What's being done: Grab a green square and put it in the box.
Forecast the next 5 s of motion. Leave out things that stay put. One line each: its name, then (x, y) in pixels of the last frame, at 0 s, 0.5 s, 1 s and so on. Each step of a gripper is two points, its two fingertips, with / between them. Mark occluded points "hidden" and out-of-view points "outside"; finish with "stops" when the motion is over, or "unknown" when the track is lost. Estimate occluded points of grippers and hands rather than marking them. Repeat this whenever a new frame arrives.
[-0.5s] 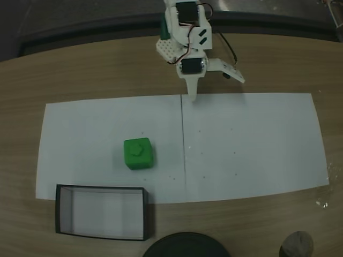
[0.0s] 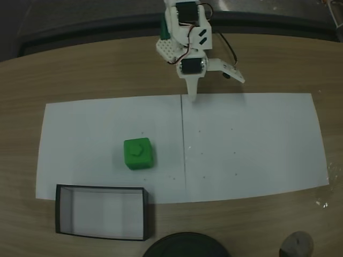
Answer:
green cube: (139, 154) (139, 154) (139, 154) (139, 154) (139, 154) (139, 154) (139, 153) (136, 149) (115, 146) (84, 190) (93, 210)
white robot gripper: (192, 101)/(192, 99) (182, 101)/(182, 99) (171, 102)/(172, 99) (160, 109)/(163, 104) (150, 147)/(154, 128) (137, 166)/(143, 139) (138, 171)/(142, 144) (135, 163)/(138, 144) (111, 158)/(123, 146) (77, 199)/(98, 184) (72, 217)/(96, 195)

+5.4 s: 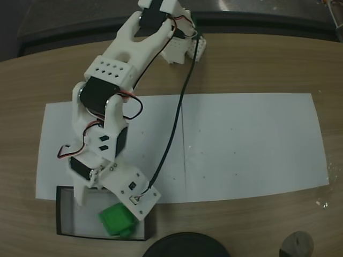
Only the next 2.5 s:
white robot gripper: (81, 205)/(100, 189) (133, 83)/(141, 78) (163, 39)/(166, 38) (168, 87)/(170, 85) (178, 110)/(179, 107) (190, 104)/(190, 101)

